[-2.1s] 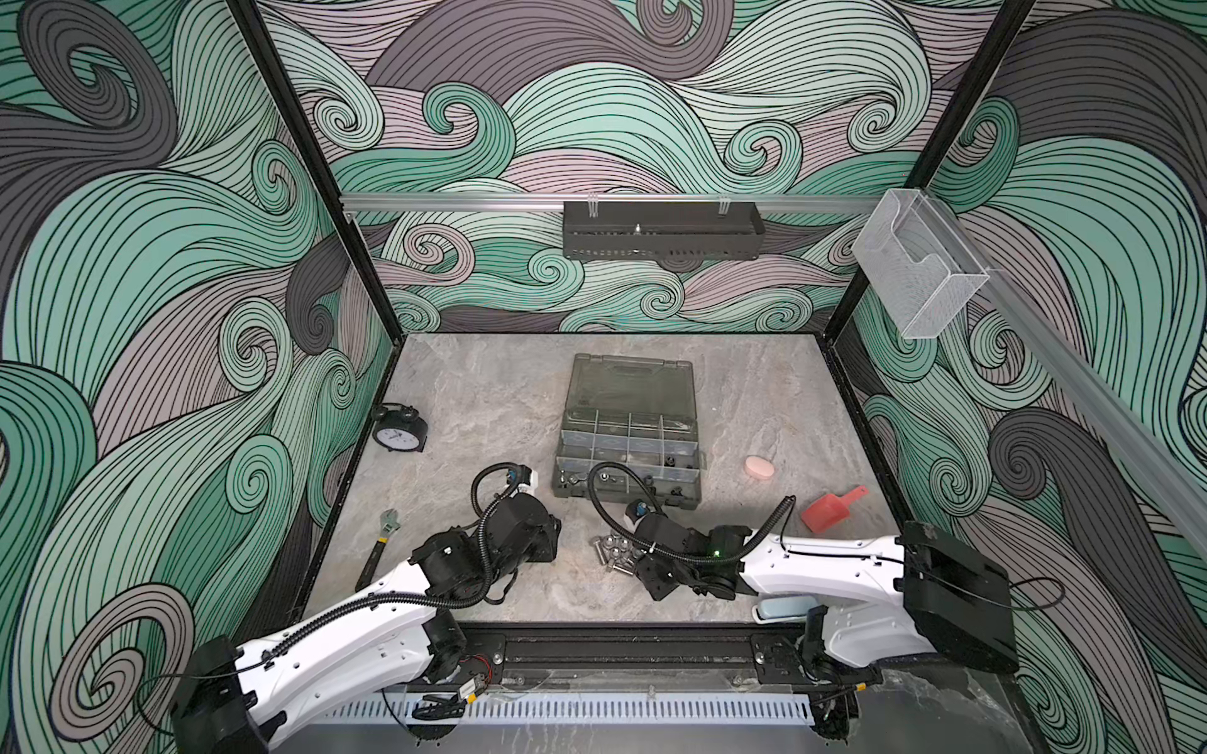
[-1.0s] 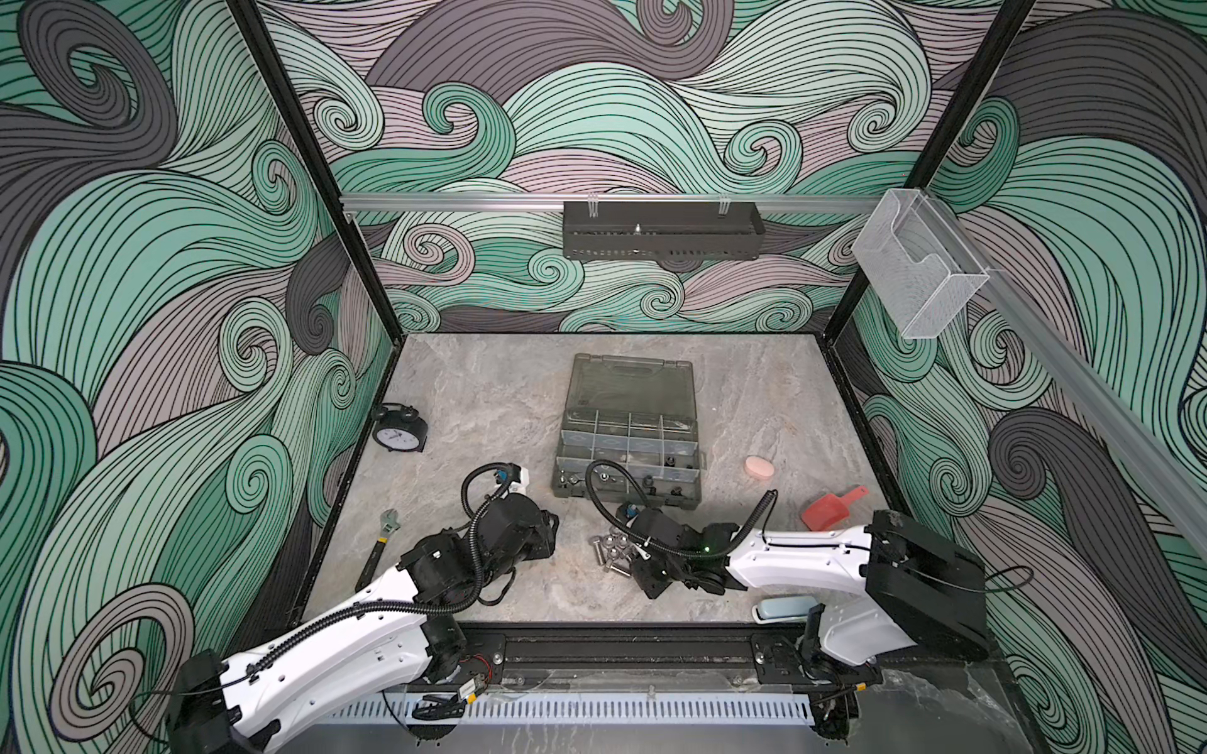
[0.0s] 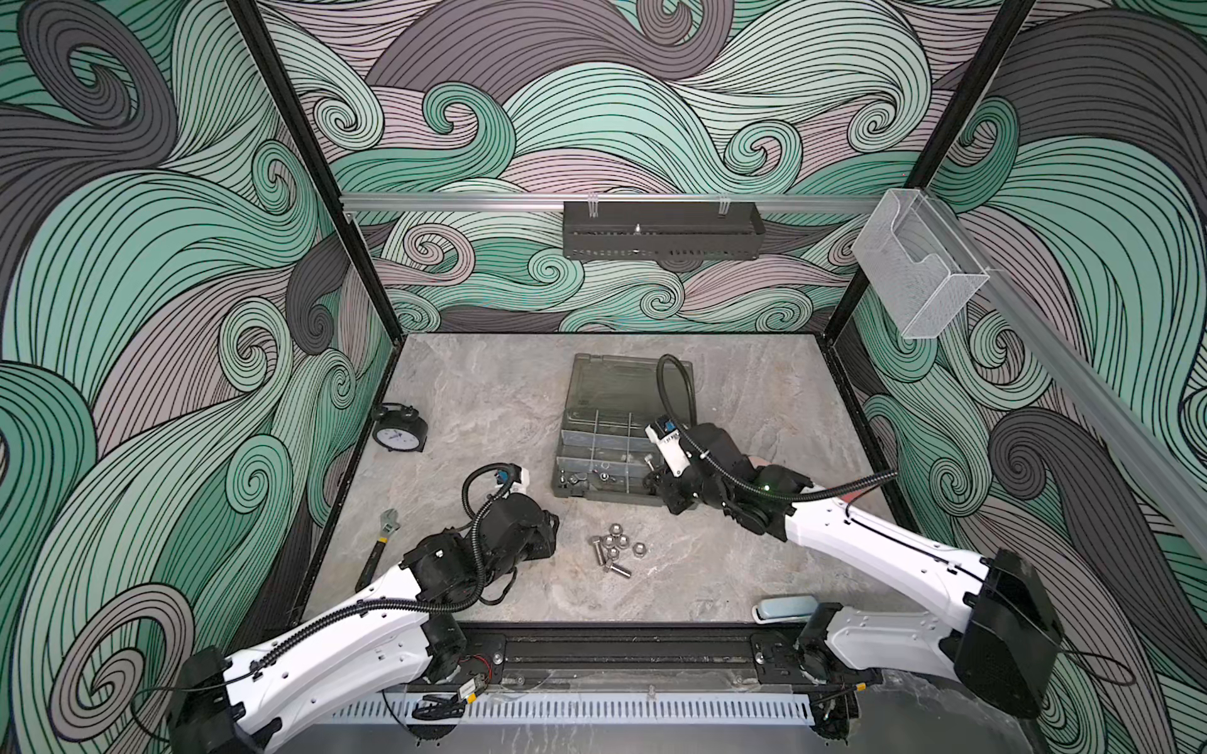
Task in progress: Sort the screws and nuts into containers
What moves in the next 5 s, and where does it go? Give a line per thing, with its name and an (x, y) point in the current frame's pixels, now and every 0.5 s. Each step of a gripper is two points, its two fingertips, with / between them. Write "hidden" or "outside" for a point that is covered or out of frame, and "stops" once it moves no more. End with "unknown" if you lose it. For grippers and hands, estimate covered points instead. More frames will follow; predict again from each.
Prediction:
robot's left gripper: (540, 523)/(558, 520) (541, 523)/(559, 520) (544, 525)/(562, 522) (547, 531)/(566, 528) (567, 540)/(585, 538) (585, 547)/(604, 545) (591, 553)/(610, 553) (585, 557)/(602, 557) (592, 552)/(601, 552) (592, 545)/(598, 546) (628, 462)/(633, 462)
robot's right gripper: (651, 476)/(657, 472) (656, 455)/(661, 451) (644, 451)/(656, 444) (660, 454)/(673, 446) (700, 506)/(717, 499) (705, 518)/(723, 512) stops

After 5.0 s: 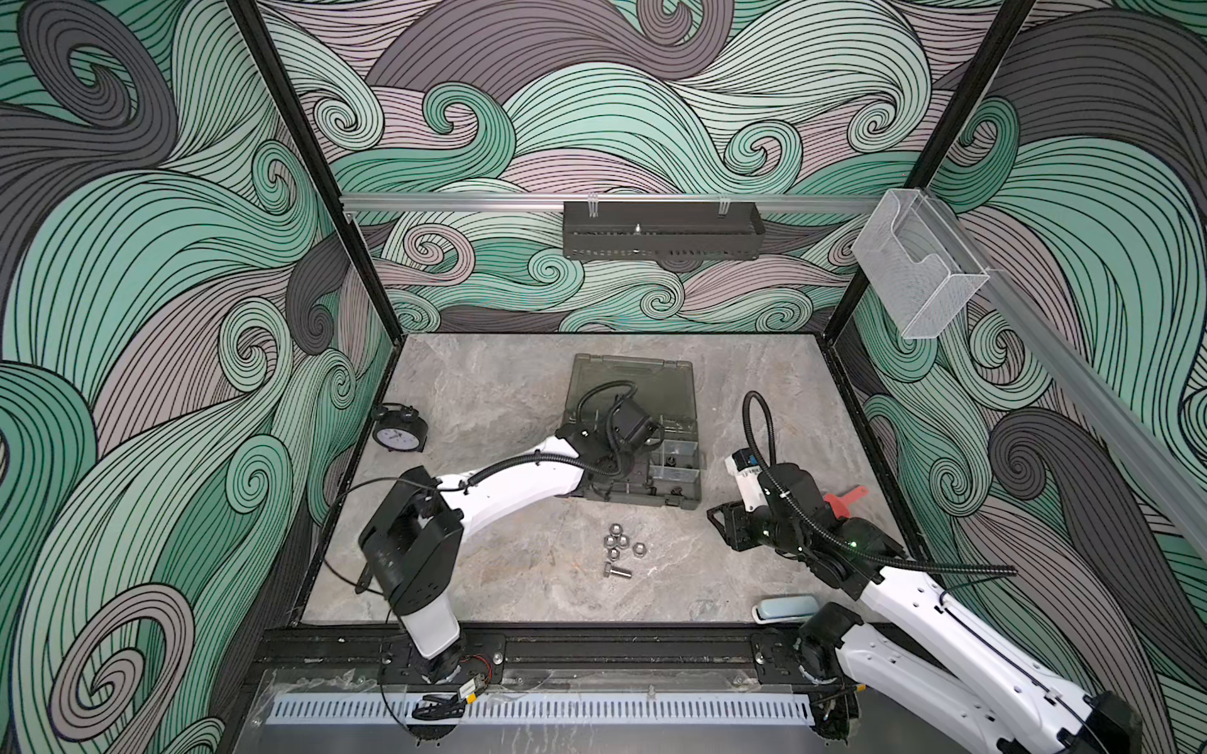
robot's left gripper: (628, 461)/(633, 462) (644, 442)/(649, 442) (647, 447)/(652, 447) (646, 445)/(652, 445) (638, 452)/(653, 453) (611, 459)/(627, 460) (550, 501)/(568, 499) (519, 523)/(538, 519) (517, 528)/(535, 522) stops
robot's right gripper: (708, 515)/(725, 510) (708, 522)/(725, 518) (707, 524)/(724, 520) (710, 522)/(727, 518) (711, 523)/(728, 519) (709, 524)/(725, 520) (673, 553)/(689, 543) (635, 577)/(648, 560) (618, 583)/(630, 566) (610, 583)/(617, 573) (617, 582)/(622, 576)

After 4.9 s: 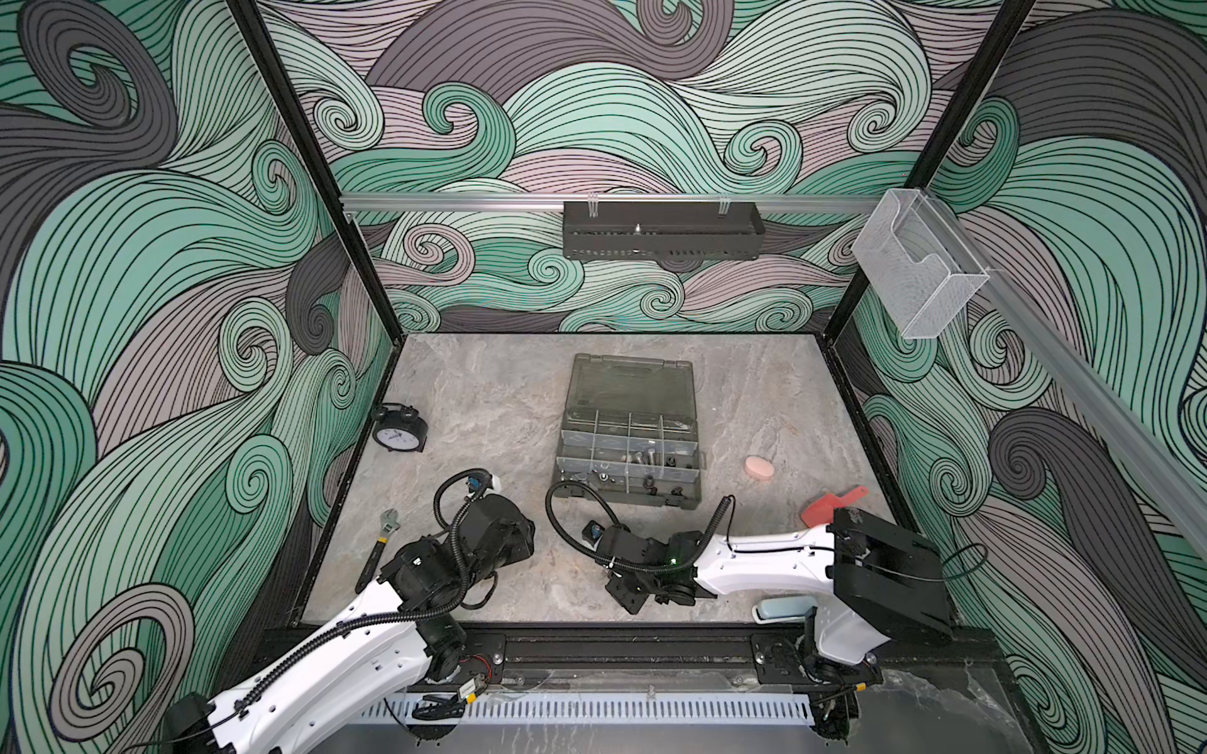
robot's left gripper: (515, 532)/(533, 526) (515, 532)/(533, 526) (522, 536)/(540, 530) (527, 540)/(544, 534) (527, 541)/(545, 535) (554, 536)/(573, 533) (589, 539)/(608, 540) (605, 542)/(624, 545) (601, 542)/(619, 546) (604, 554)/(622, 559) (610, 553)/(622, 556)
robot's right gripper: (614, 582)/(619, 575) (622, 532)/(627, 526) (651, 460)/(656, 456) (646, 448)/(656, 442) (652, 450)/(667, 443) (702, 483)/(720, 476) (720, 522)/(738, 519) stops

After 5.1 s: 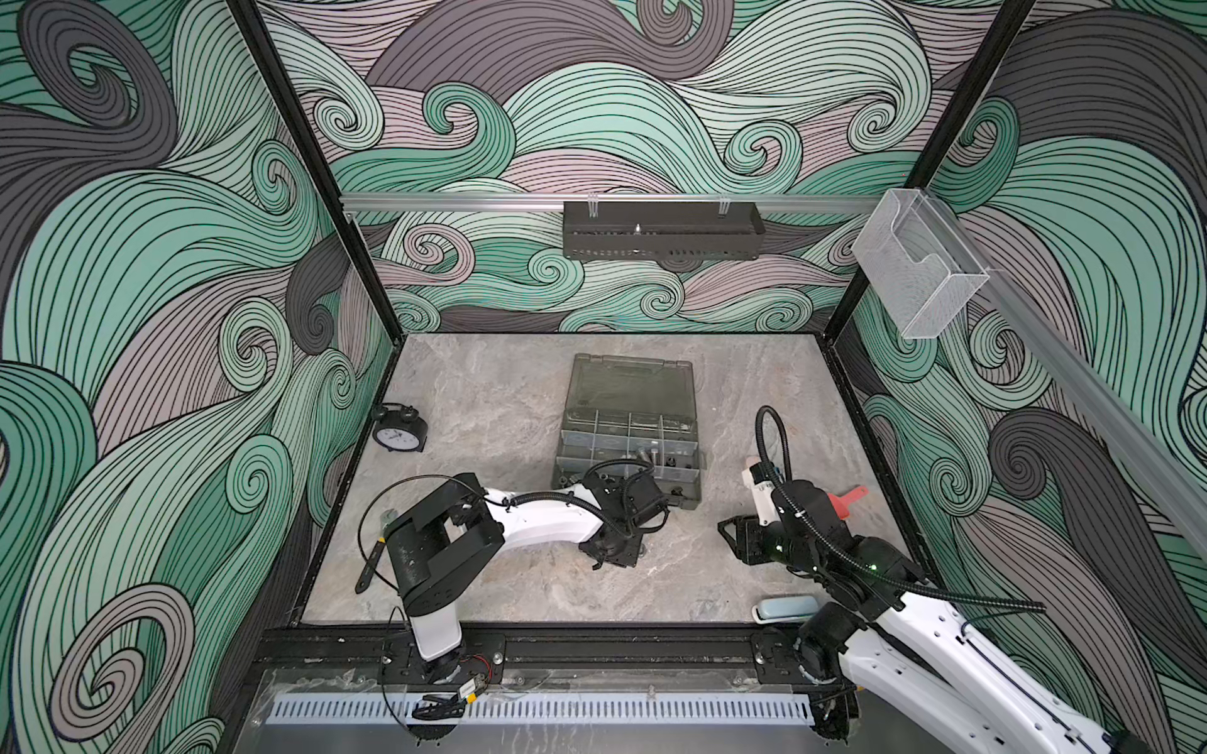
robot's left gripper: (610, 553)/(621, 556) (618, 499)/(629, 501) (602, 439)/(612, 440) (601, 445)/(617, 447) (594, 440)/(611, 441) (558, 472)/(577, 472) (529, 504)/(548, 502) (515, 518)/(534, 514) stops
robot's right gripper: (719, 527)/(737, 525) (719, 527)/(737, 525) (718, 528)/(737, 526) (714, 524)/(733, 521) (714, 524)/(732, 521) (704, 534)/(722, 529) (666, 552)/(684, 541) (639, 560)/(658, 547) (634, 557)/(653, 546) (634, 551)/(644, 545) (634, 541)/(643, 535)

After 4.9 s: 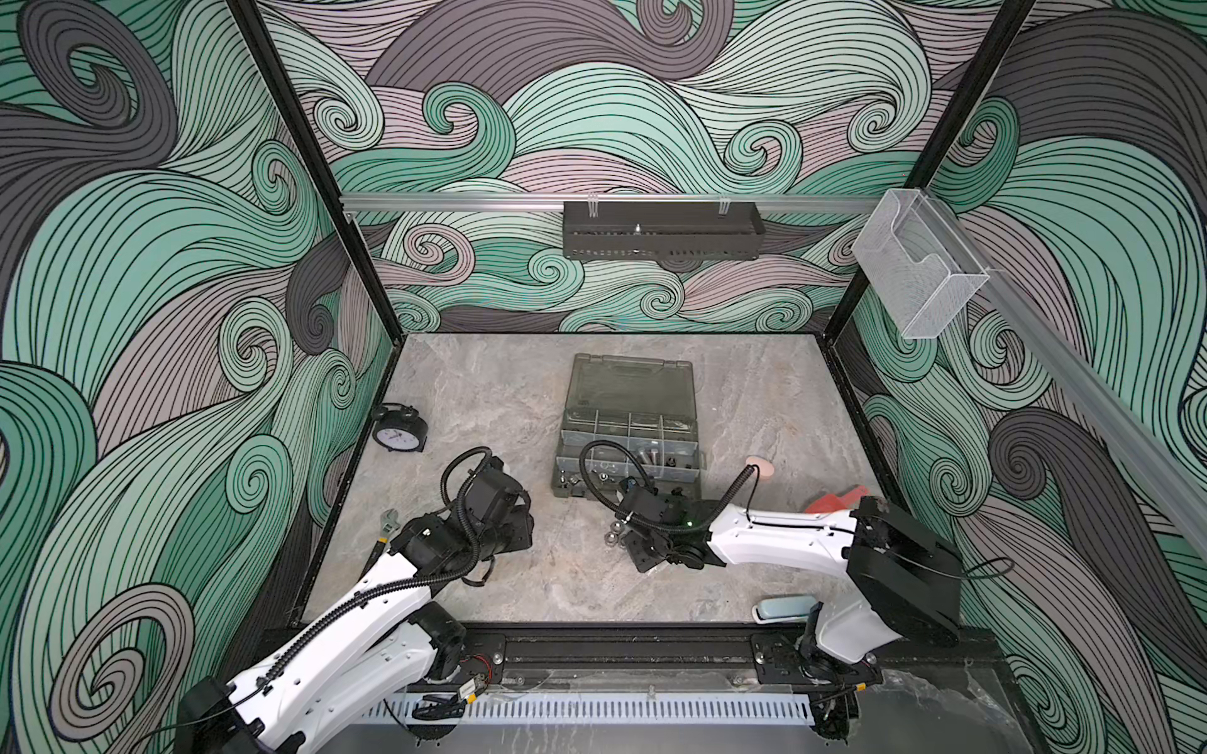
robot's left gripper: (513, 525)/(533, 521) (518, 525)/(537, 521) (522, 528)/(541, 524) (525, 536)/(544, 531) (534, 539)/(552, 535) (548, 554)/(567, 553) (580, 547)/(598, 552) (592, 541)/(609, 551) (601, 536)/(616, 546) (606, 538)/(615, 544) (604, 528)/(612, 533)
robot's right gripper: (633, 545)/(643, 539) (624, 466)/(633, 460) (609, 454)/(618, 448) (603, 445)/(618, 437) (630, 460)/(646, 452) (673, 495)/(691, 487) (690, 509)/(709, 503) (697, 517)/(716, 511) stops

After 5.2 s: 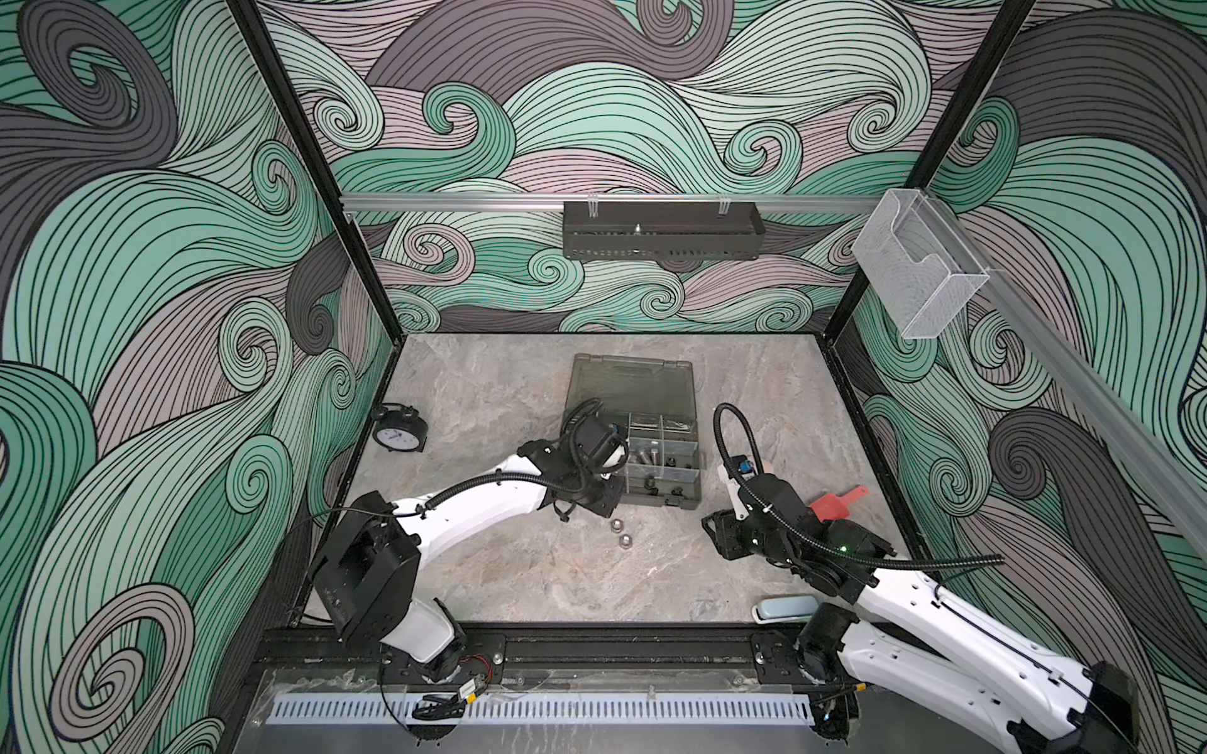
robot's left gripper: (605, 493)/(614, 497) (603, 452)/(613, 454) (597, 453)/(613, 457) (597, 451)/(613, 455) (586, 456)/(602, 460) (543, 489)/(562, 490) (522, 519)/(541, 518) (521, 529)/(540, 526) (525, 539)/(543, 535) stops
robot's right gripper: (703, 523)/(723, 518) (705, 524)/(725, 519) (705, 525)/(725, 520) (705, 525)/(725, 520) (702, 528)/(721, 523) (665, 547)/(685, 537) (629, 545)/(649, 534) (612, 544)/(631, 533) (615, 545)/(632, 536) (618, 542)/(629, 536) (608, 506)/(619, 500)

